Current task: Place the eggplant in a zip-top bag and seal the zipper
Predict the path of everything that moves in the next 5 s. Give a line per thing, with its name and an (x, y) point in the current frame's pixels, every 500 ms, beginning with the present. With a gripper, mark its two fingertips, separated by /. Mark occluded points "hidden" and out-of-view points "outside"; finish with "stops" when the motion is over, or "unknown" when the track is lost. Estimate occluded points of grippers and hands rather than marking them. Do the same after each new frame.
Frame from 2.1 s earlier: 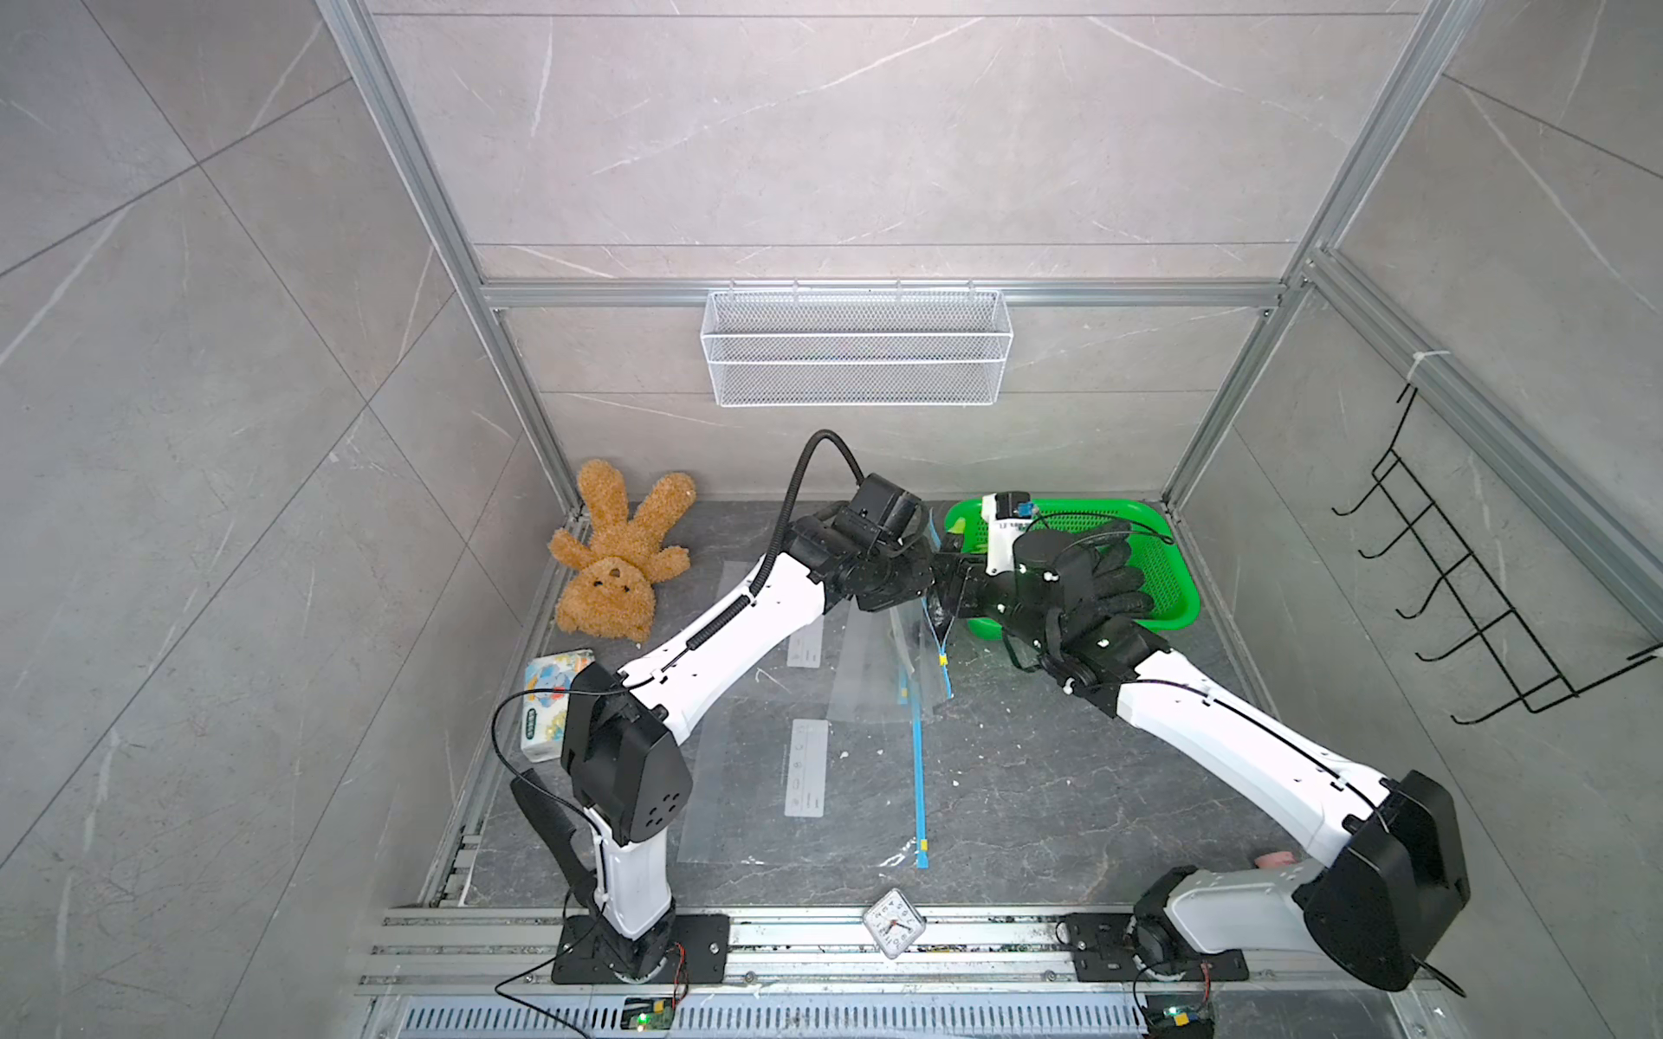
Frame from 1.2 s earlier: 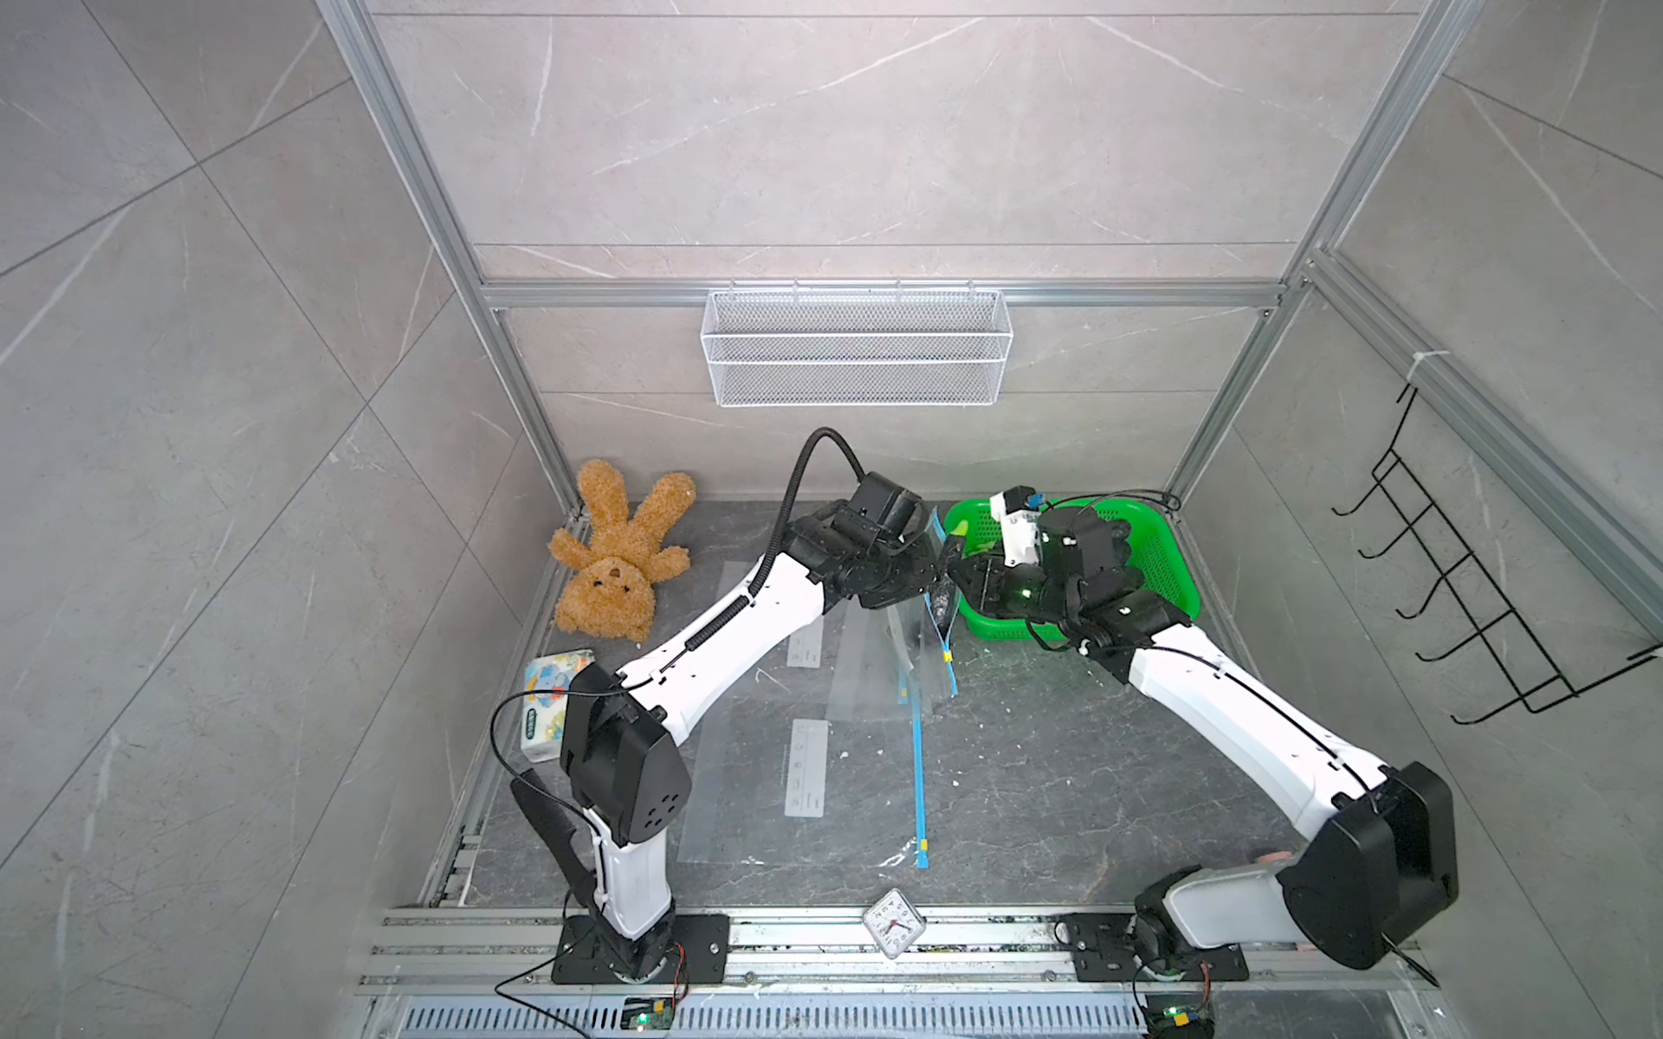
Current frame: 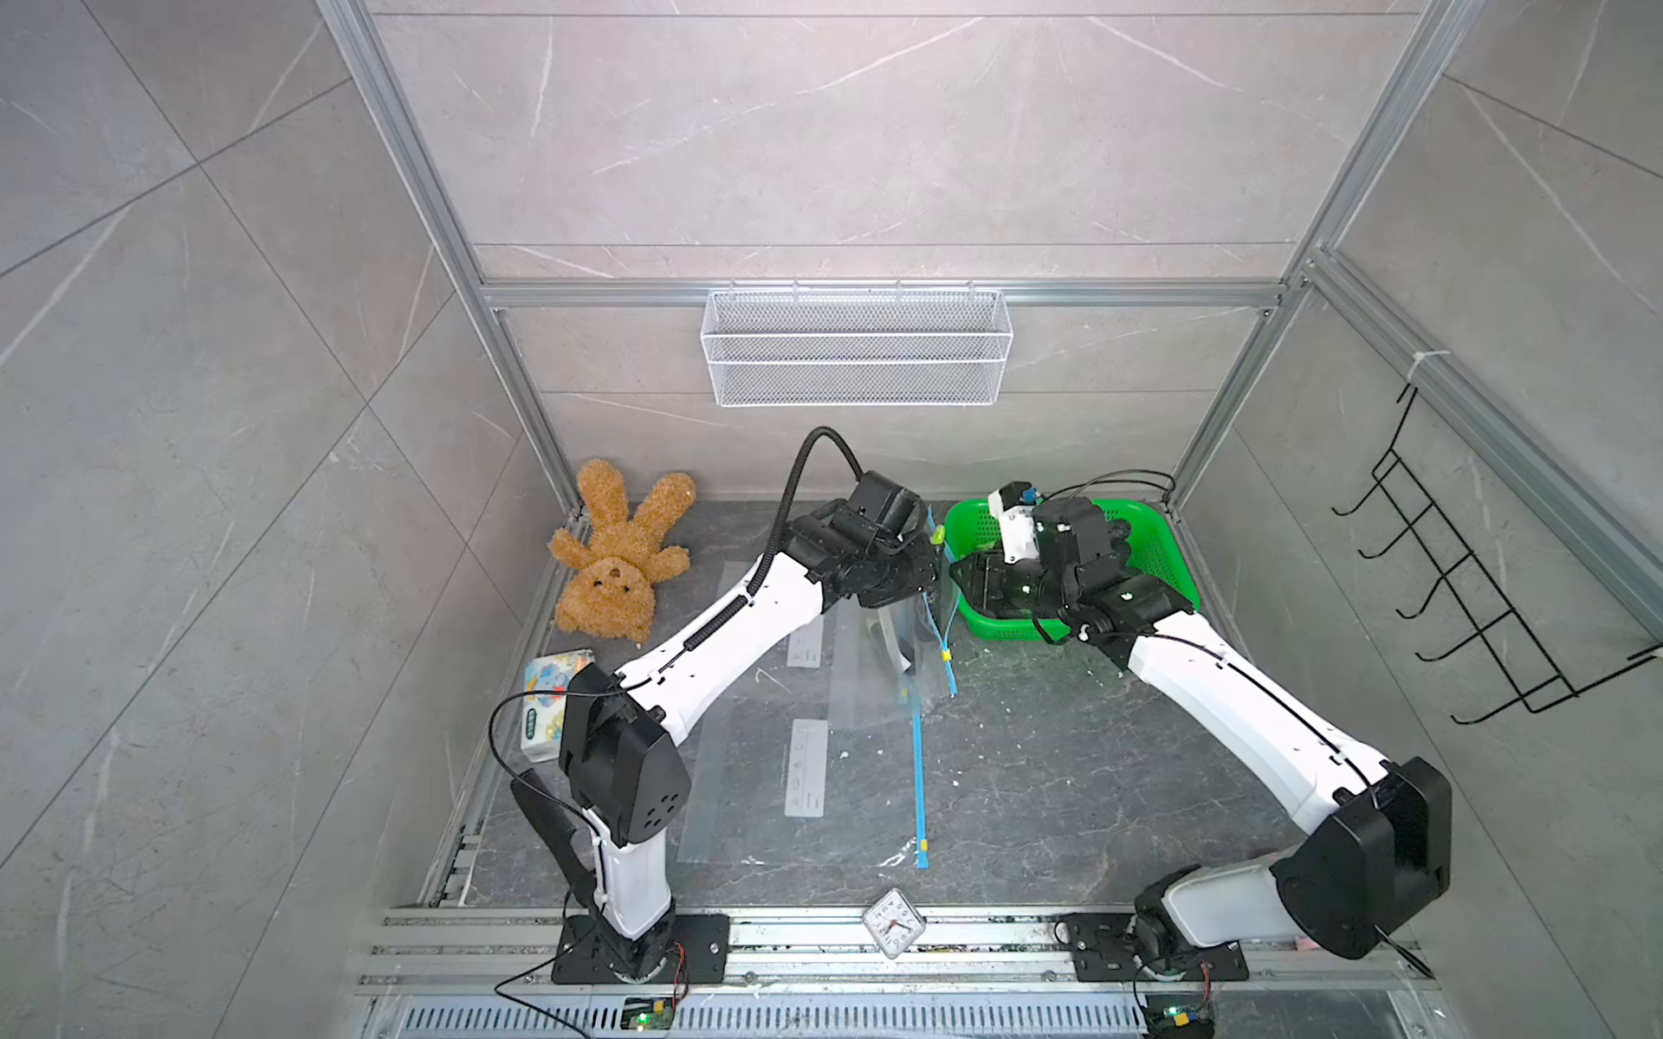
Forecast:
dark purple eggplant: (925, 582) (891, 618) (888, 620) stops
robot's right gripper: (951, 570)/(977, 569) (943, 581)/(965, 580) (1033, 538)/(1068, 553) (1088, 558)/(1125, 580) (1084, 567)/(1118, 589) (1079, 573)/(1110, 593) (1093, 584)/(1105, 592) stops

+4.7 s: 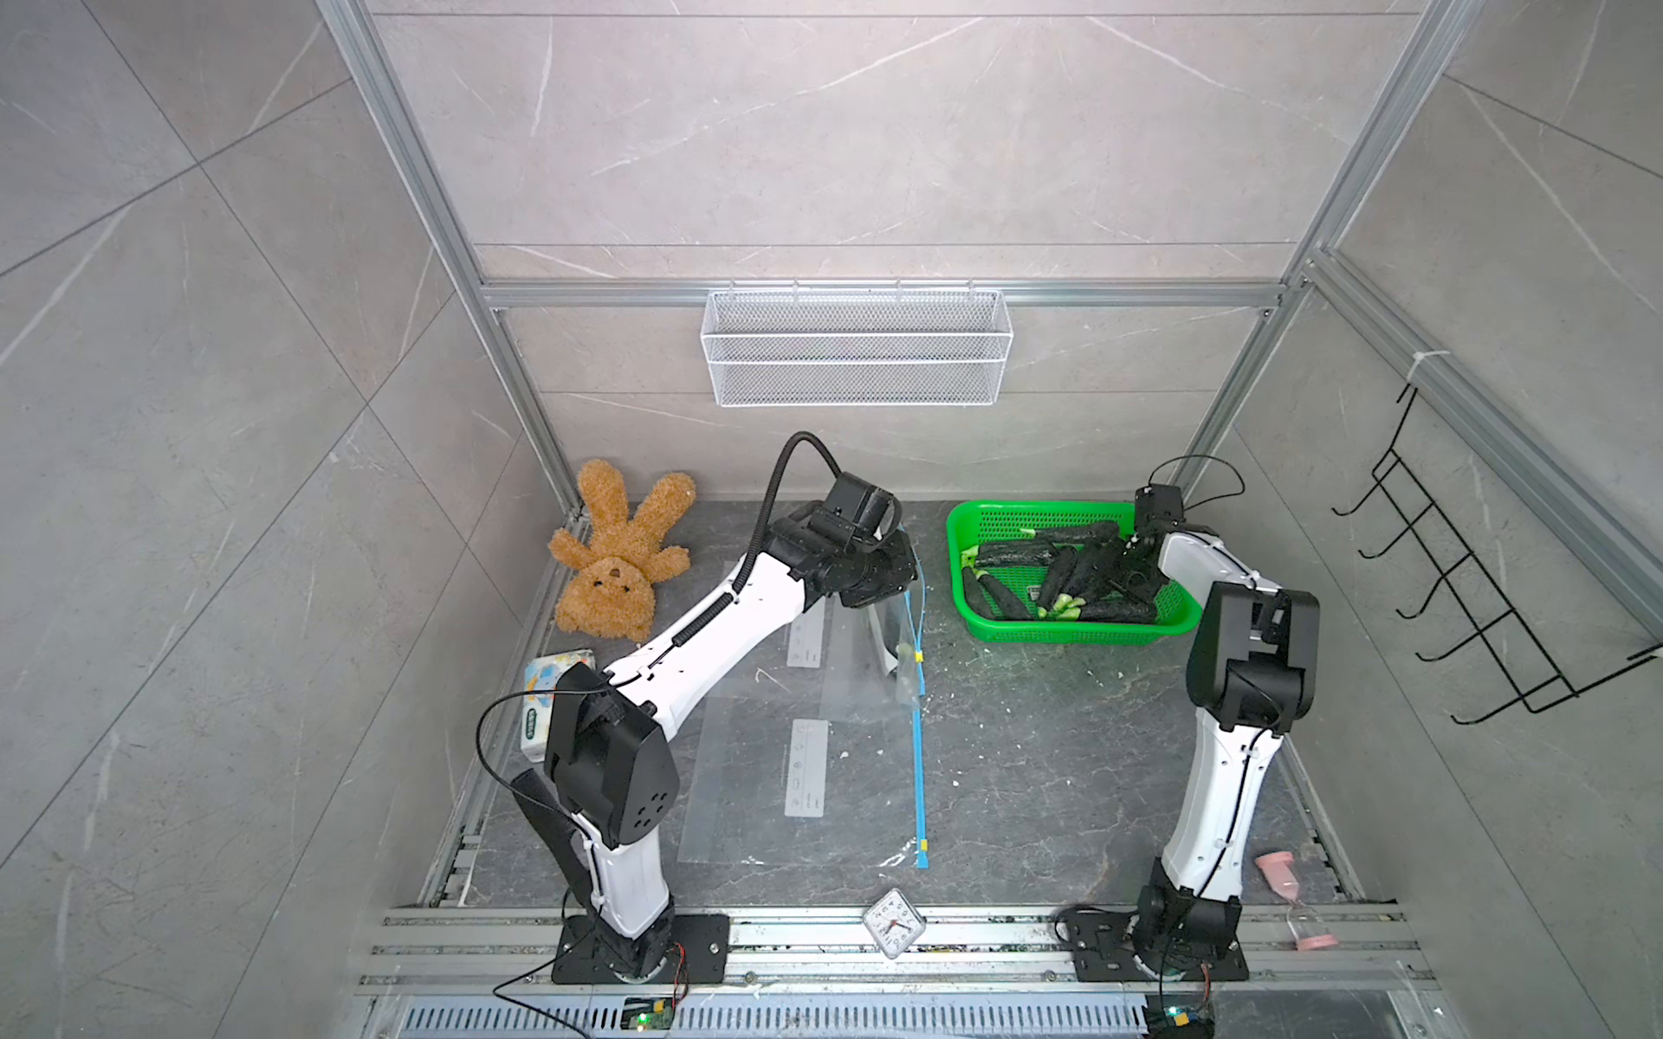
dark purple eggplant: (1097, 569) (1111, 562) (1125, 556) (1070, 539) (1000, 527) (951, 516) (933, 517) (928, 547) (927, 559) stops
robot's right gripper: (1098, 573)/(1121, 589) (1106, 576)/(1121, 586) (1123, 548)/(1139, 559) (1067, 524)/(1084, 529) (976, 519)/(991, 520) (929, 515)/(945, 516) (921, 509)/(939, 511) (916, 536)/(936, 535) (920, 546)/(940, 544) (908, 563)/(932, 560) (923, 560)/(956, 555)

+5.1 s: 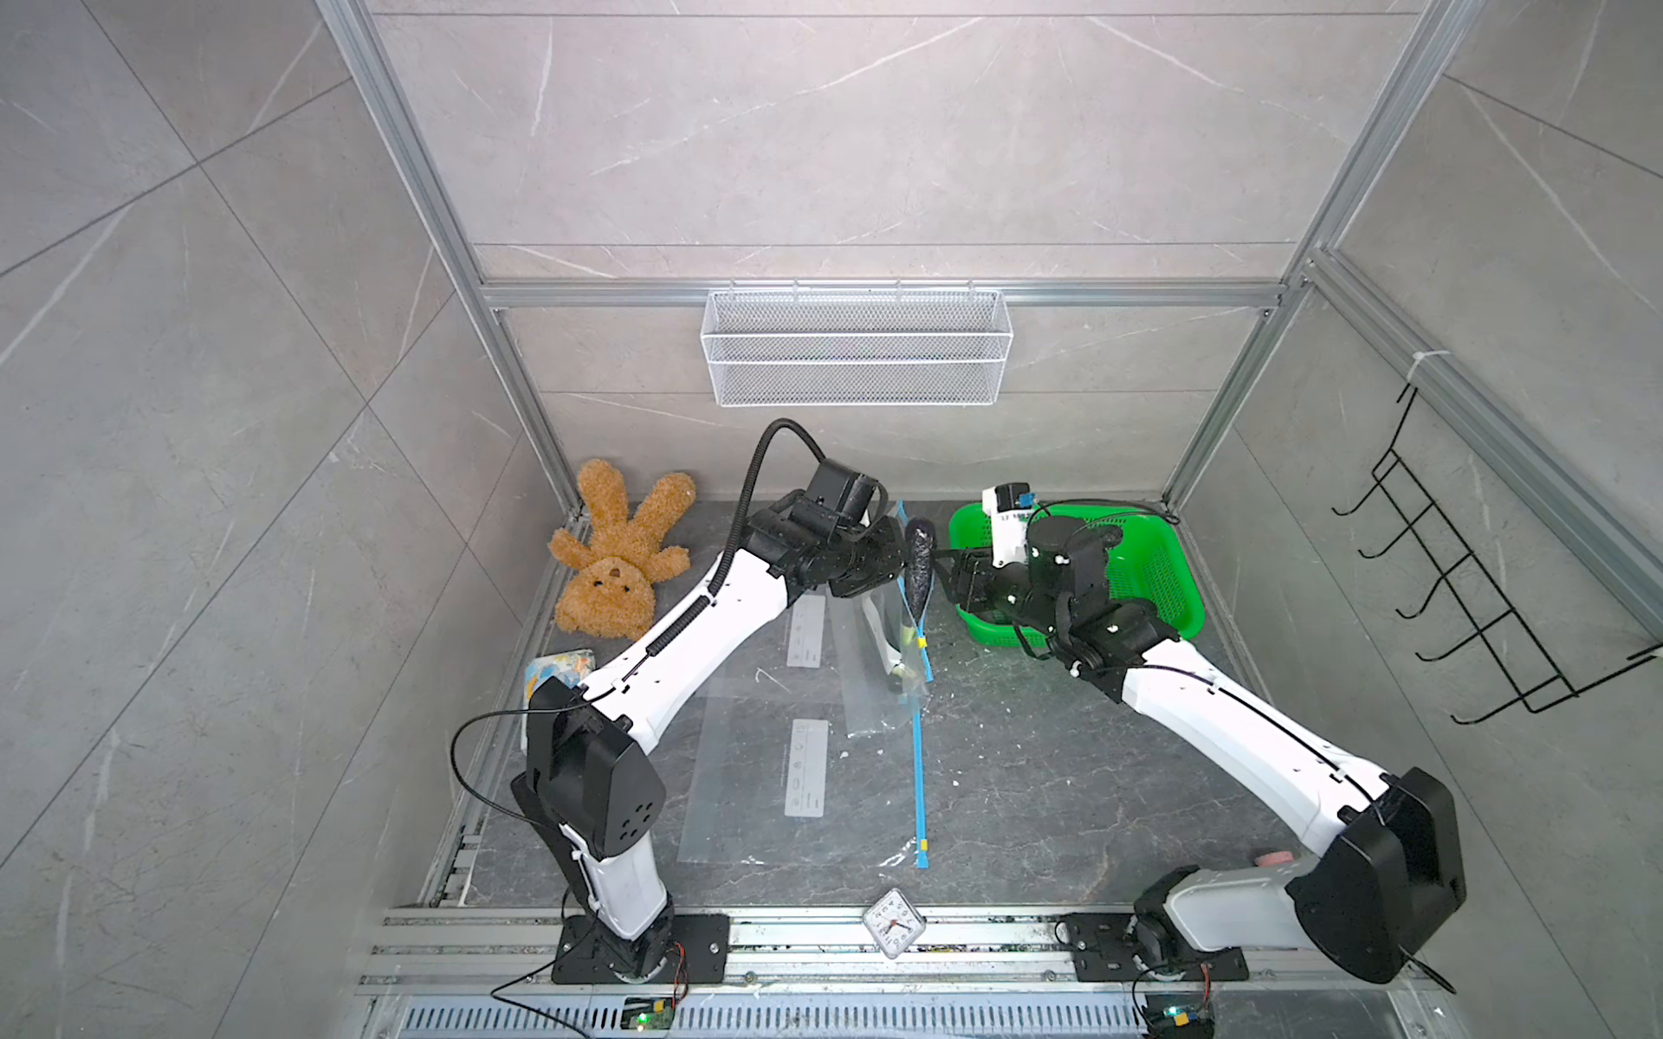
dark purple eggplant: (917, 569) (917, 569) (915, 577) (909, 577) (909, 579) (895, 599) (881, 618) (875, 623) stops
robot's right gripper: (931, 557)/(963, 554) (909, 572)/(935, 570) (902, 583)/(927, 583) (940, 559)/(966, 562) (915, 557)/(941, 559) (906, 568)/(935, 568) (981, 514)/(1016, 523) (1018, 552)/(1049, 568) (996, 589)/(1028, 605) stops

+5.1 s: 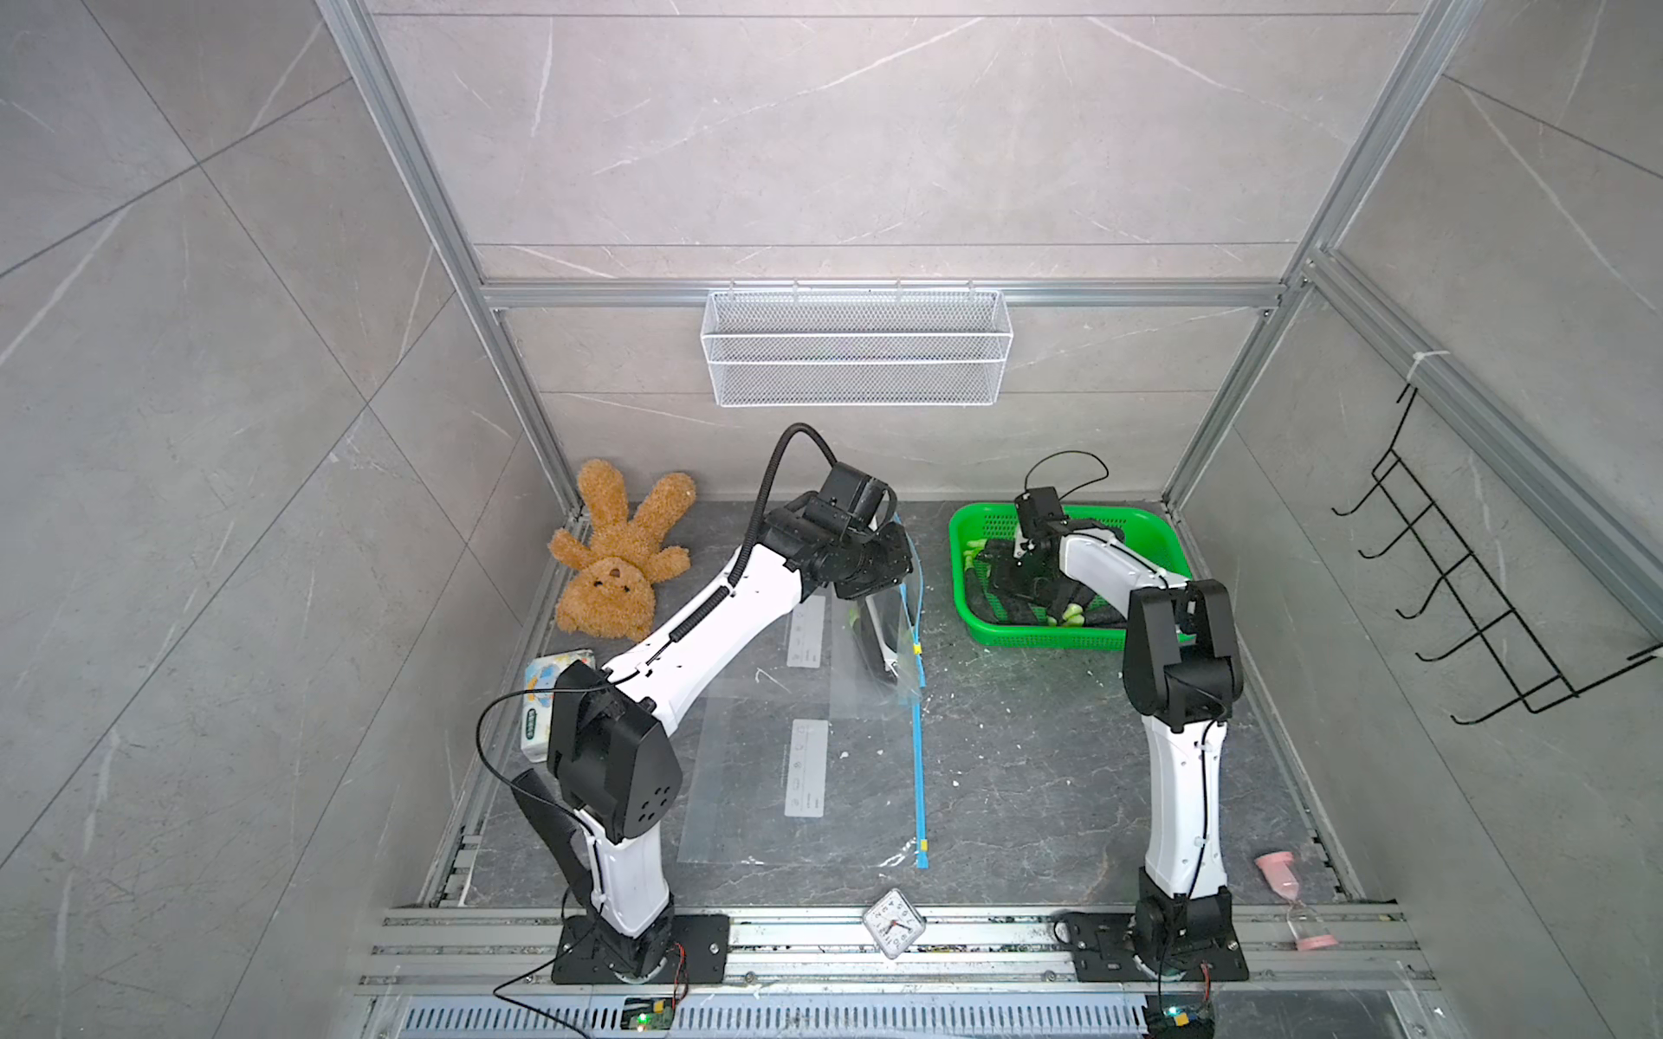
dark purple eggplant: (1013, 561) (1022, 565) (1029, 567) (1034, 538) (945, 523) (918, 539) (907, 564) stops
robot's right gripper: (990, 589)/(1021, 597) (1006, 591)/(1024, 595) (1015, 562)/(1032, 567) (1015, 518)/(1030, 523) (920, 499)/(933, 503) (900, 509)/(913, 514) (885, 538)/(900, 541) (904, 534)/(918, 537) (884, 541)/(899, 544) (881, 541)/(914, 543) (913, 516)/(943, 518)

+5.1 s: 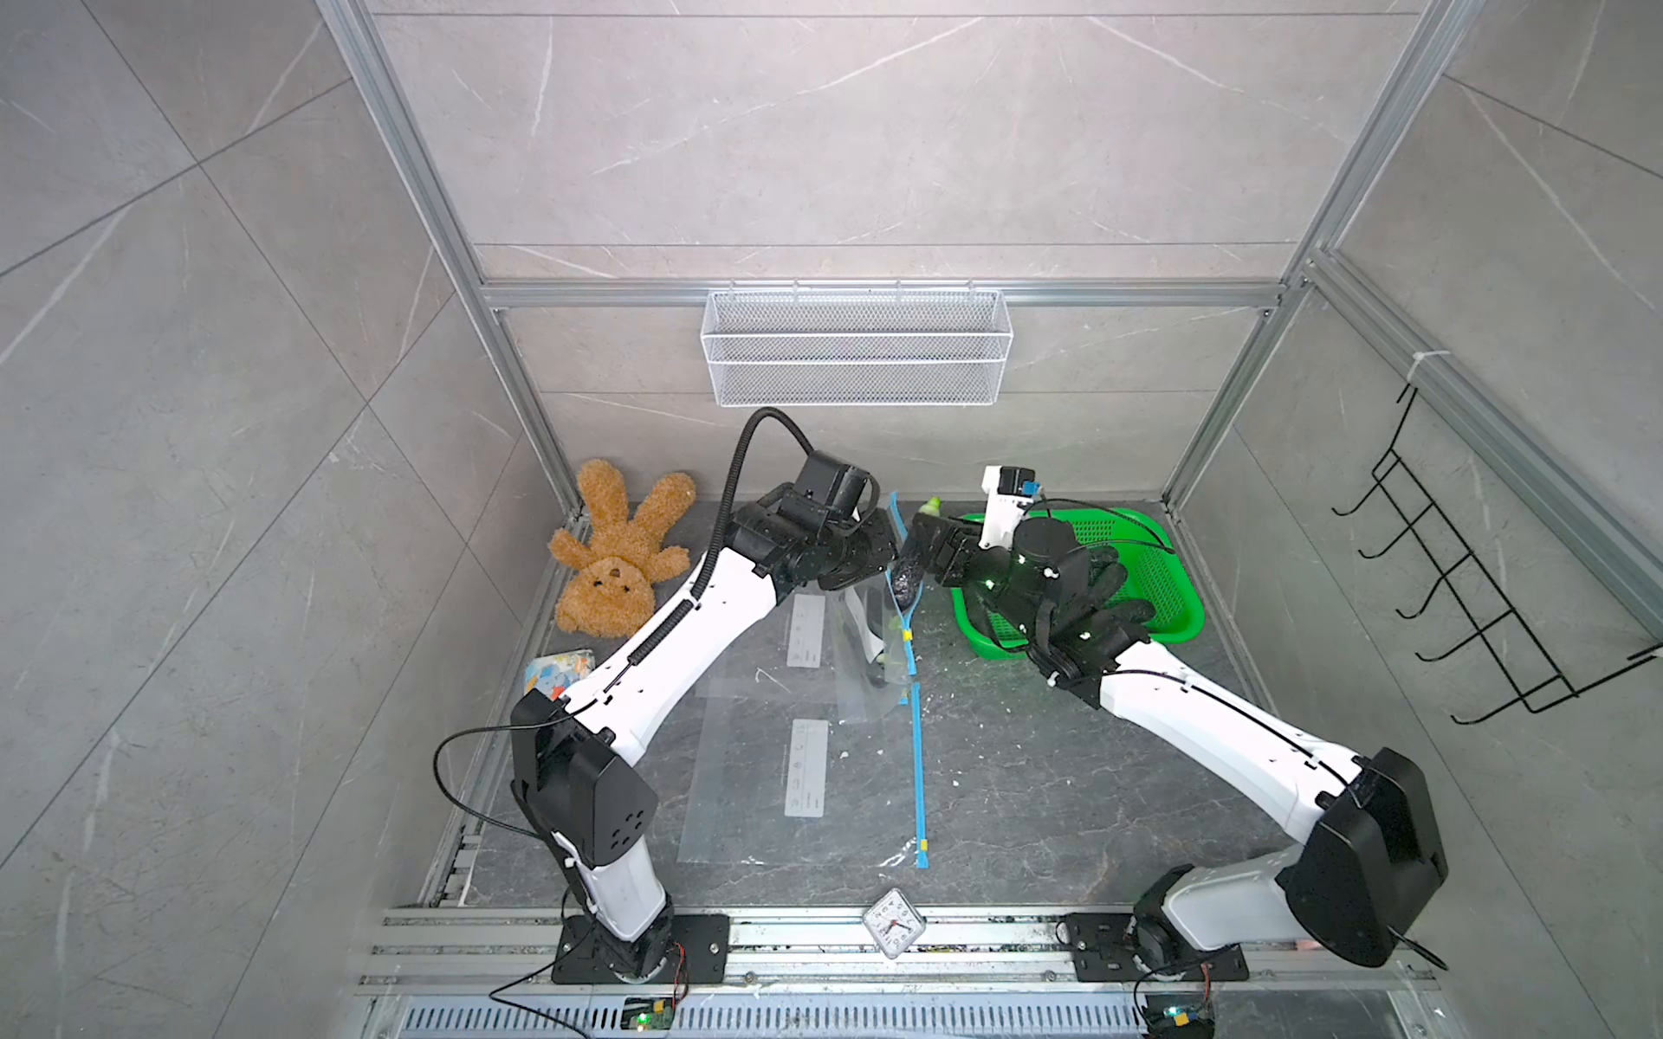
robot's left gripper: (891, 555)/(891, 554) (889, 552)/(890, 552) (888, 552)/(889, 551) (887, 554)/(887, 554) (886, 555)/(886, 555) (885, 554)/(885, 553) (887, 553)/(887, 553) (888, 543)/(889, 543) (881, 530)/(881, 530) stops
robot's right gripper: (916, 517)/(945, 520) (917, 510)/(944, 517) (898, 515)/(923, 522) (893, 506)/(916, 513) (915, 507)/(925, 509) (885, 517)/(896, 516) (885, 526)/(905, 524) (919, 507)/(953, 503) (944, 575)/(969, 567) (914, 650)/(940, 635) (907, 630)/(928, 621)

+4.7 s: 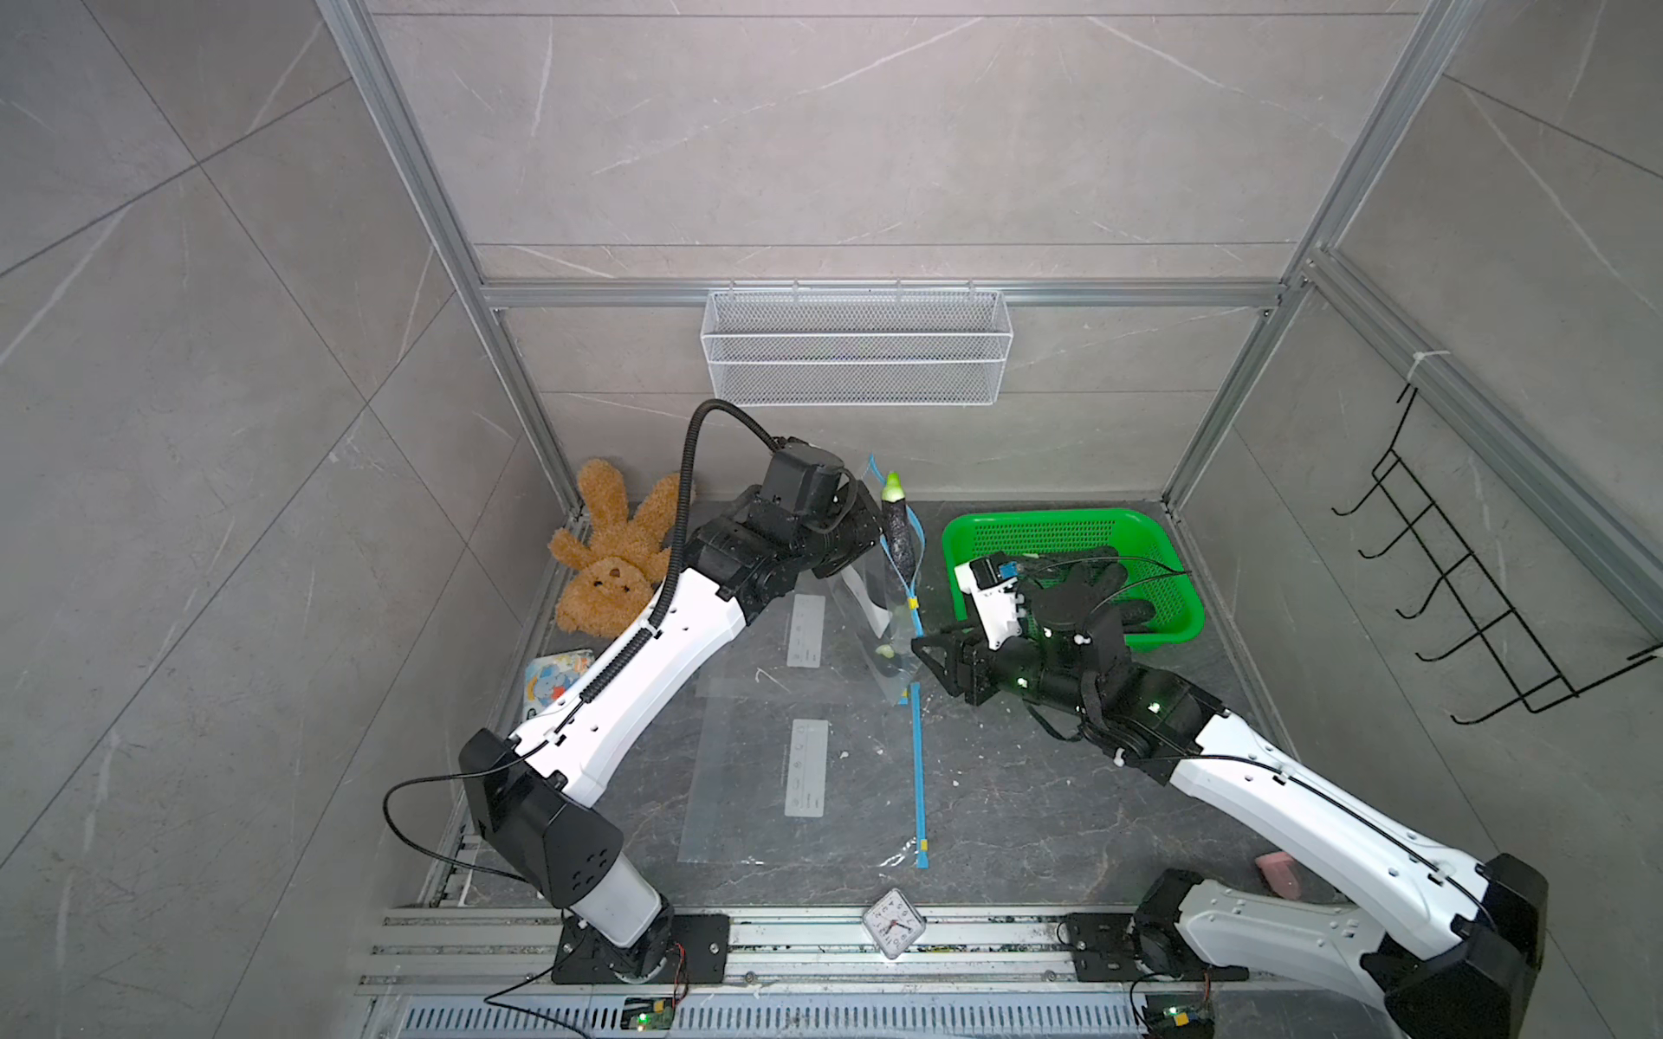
clear zip-top bag with blue zipper: (878, 597) (881, 595) (897, 600) (899, 611) (906, 624) (931, 627) (937, 639) (934, 642) stops
dark purple eggplant: (876, 623) (878, 623) (897, 642) (902, 650) (909, 660) (936, 669) (942, 687) (937, 691) (930, 696) stops
dark purple eggplant: (870, 613) (873, 613) (889, 631) (892, 645) (898, 655) (923, 663) (927, 680) (922, 683) stops
dark purple eggplant: (897, 535) (899, 532) (899, 540) (913, 610) (927, 636) (957, 664) (963, 689) (957, 694) (948, 699) stops
robot's left gripper: (880, 520)/(881, 519) (881, 518)/(881, 518) (877, 523)/(877, 522) (876, 525)/(877, 525) (856, 533)/(884, 516) (859, 506)/(910, 523) (917, 537)/(938, 592) (937, 537)/(941, 603) (946, 534)/(946, 597) (950, 555)/(946, 601) (953, 563)/(949, 596)
robot's right gripper: (912, 644)/(939, 630) (909, 626)/(922, 621) (937, 597)/(938, 596) (951, 597)/(952, 596) (960, 603)/(962, 602) (967, 588)/(968, 587) (974, 601)/(976, 600) (976, 601)/(977, 599) (961, 604)/(962, 602) stops

